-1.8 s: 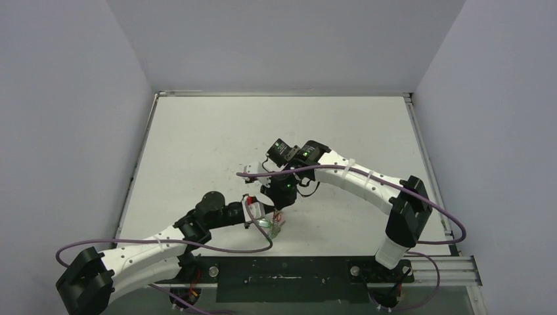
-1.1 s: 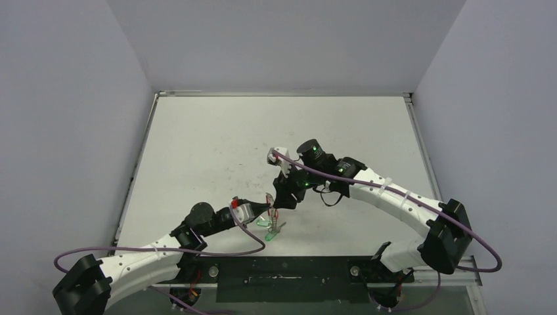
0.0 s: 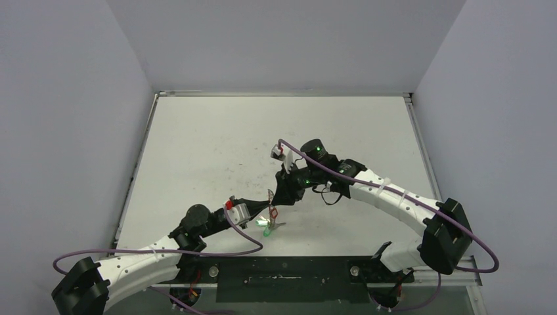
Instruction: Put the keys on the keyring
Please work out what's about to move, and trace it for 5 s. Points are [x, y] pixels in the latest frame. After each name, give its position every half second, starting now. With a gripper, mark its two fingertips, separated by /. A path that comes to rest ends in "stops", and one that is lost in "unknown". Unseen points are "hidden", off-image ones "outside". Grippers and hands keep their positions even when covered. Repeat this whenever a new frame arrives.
robot's right gripper: [272, 203]/[275, 198] [271, 204]/[274, 200] [272, 204]/[273, 203] [276, 207]/[277, 206] [275, 209]/[280, 201] [270, 208]/[275, 200] [278, 213]/[279, 211] [280, 218]/[285, 204] [274, 219]/[277, 206] [274, 208]/[276, 202] [276, 206]/[276, 204]

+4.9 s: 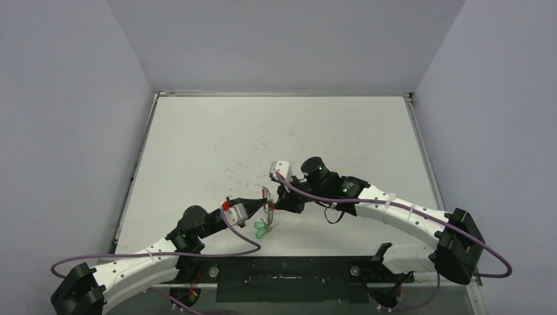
large metal keyring with tagged keys: [268, 208] [268, 210] [267, 211] [266, 211] [268, 210] [268, 211] [268, 211] [271, 210] [281, 211] stops
robot's left gripper: [267, 199]/[268, 200] [267, 200]/[268, 202] [267, 201]/[268, 203] [267, 201]/[268, 203] [267, 200]/[268, 202] [267, 200]/[268, 202] [267, 200]/[268, 202] [266, 199]/[268, 203] [265, 199]/[268, 207] [272, 203]/[274, 211] [276, 205]/[277, 209]
robot's right gripper: [275, 206]/[276, 204] [276, 208]/[277, 206] [274, 210]/[274, 208] [271, 210]/[271, 208] [276, 208]/[280, 193] [273, 208]/[273, 197] [268, 206]/[268, 202] [270, 204]/[270, 202] [282, 204]/[282, 202] [279, 207]/[279, 205] [279, 209]/[279, 207]

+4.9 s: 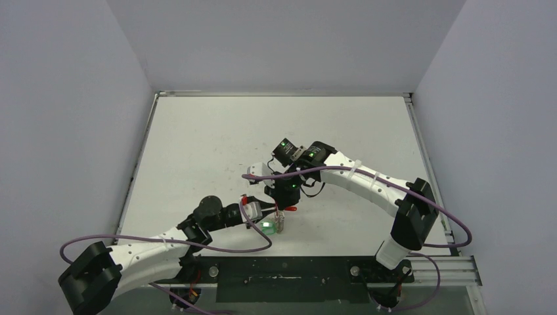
large metal keyring with tagged keys: [278, 215] [279, 215] [279, 215] [275, 213] [274, 212] [271, 211] stops
robot's right gripper: [279, 209]/[279, 207] [280, 209]/[280, 207] [280, 210]/[281, 201] [282, 206]/[282, 194] [279, 208]/[279, 203] [275, 209]/[275, 207] [274, 207]/[274, 204] [271, 206]/[272, 203] [270, 209]/[271, 207] [277, 206]/[279, 193] [281, 212]/[280, 198]

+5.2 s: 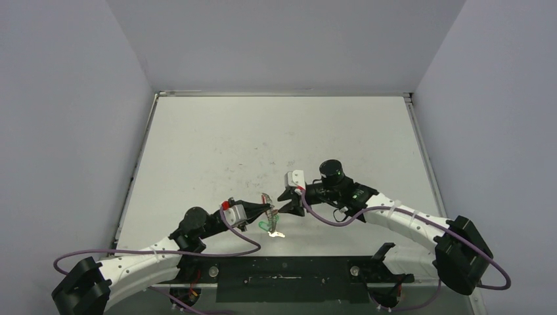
robot's left gripper: [270, 204]/[271, 206] [270, 204]/[271, 206] [267, 201]/[269, 208] [268, 203]/[271, 211] [272, 206]/[274, 212] [276, 209]/[276, 211] [276, 208]/[276, 210] [275, 206]/[276, 208] [262, 191]/[272, 207] [232, 175]/[254, 186] [193, 169]/[217, 166]
robot's right gripper: [278, 210]/[277, 200] [269, 208]/[269, 206] [275, 201]/[275, 199] [276, 210]/[276, 208] [276, 211]/[276, 209] [277, 212]/[277, 210] [278, 213]/[278, 204] [282, 208]/[282, 202] [290, 205]/[297, 189] [308, 183]/[325, 170] [340, 168]/[365, 164]

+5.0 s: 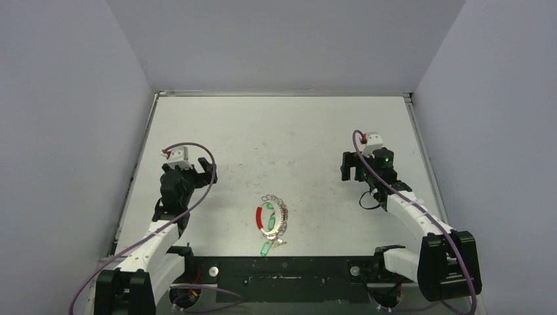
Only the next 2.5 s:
robot's left gripper: [190, 168]/[215, 165] [177, 173]/[203, 169] [173, 173]/[198, 168] stops
robot's right gripper: [341, 168]/[366, 164] [353, 170]/[379, 170] [356, 162]/[382, 163] [357, 164]/[382, 166] [355, 160]/[380, 161] [355, 160]/[381, 161]

